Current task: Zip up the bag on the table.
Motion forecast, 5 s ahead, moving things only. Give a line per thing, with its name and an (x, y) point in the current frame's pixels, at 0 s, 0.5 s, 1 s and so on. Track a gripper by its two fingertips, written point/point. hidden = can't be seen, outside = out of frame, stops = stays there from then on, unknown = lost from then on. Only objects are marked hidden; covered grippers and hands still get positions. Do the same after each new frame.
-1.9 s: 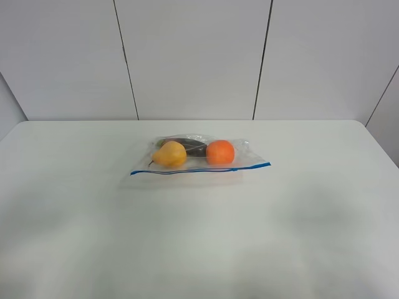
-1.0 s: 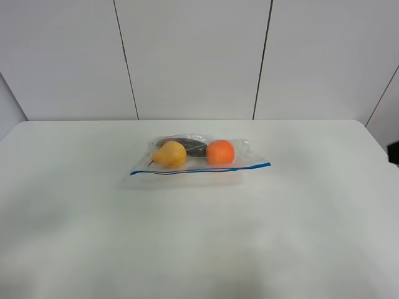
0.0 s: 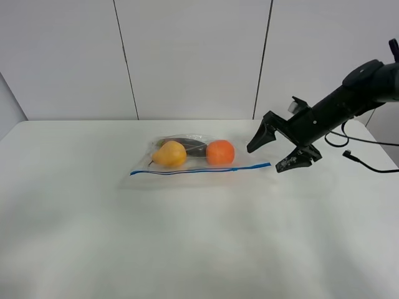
clear zip bag of fruit with blue zipper: (198, 155) (198, 154) (198, 154) (198, 155) (196, 155) (189, 153) (183, 151) stops
right gripper: (248, 152)/(277, 171) (248, 159)/(261, 171) (248, 163)/(254, 171) (249, 163)/(254, 169) (246, 161)/(249, 166) (234, 155)/(237, 159) (224, 148)/(225, 152) (224, 147)/(225, 150) stops

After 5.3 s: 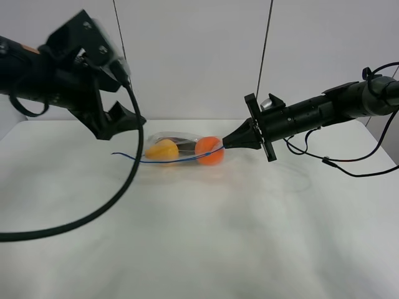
left gripper: (128, 84)/(146, 121) (162, 109)/(180, 144) (197, 135)/(214, 166) (201, 142)/(213, 162) (205, 149)/(211, 158) (207, 153)/(209, 155) (206, 152)/(208, 154) (194, 145)/(196, 148) (163, 139)/(165, 141) (137, 135)/(138, 138) (123, 134)/(125, 137)

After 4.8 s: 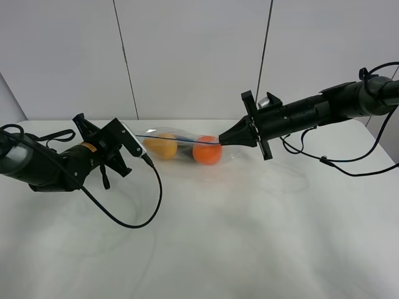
left gripper: (125, 134)/(127, 136) (121, 135)/(123, 137) (116, 135)/(118, 138) (88, 127)/(102, 154) (77, 153)/(95, 164) (69, 164)/(100, 162) (47, 161)/(89, 153) outside outside outside outside

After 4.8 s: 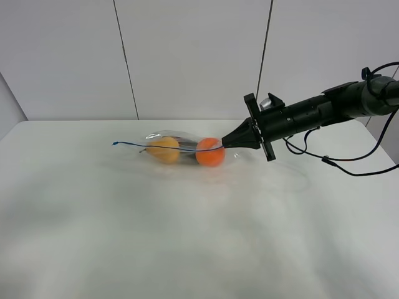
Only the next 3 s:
right gripper: (222, 143)/(223, 147) (219, 138)/(229, 156) (261, 138)/(296, 144) (291, 142)/(332, 141) (328, 179)/(379, 174) (371, 232)/(398, 230) (398, 257)/(398, 257)

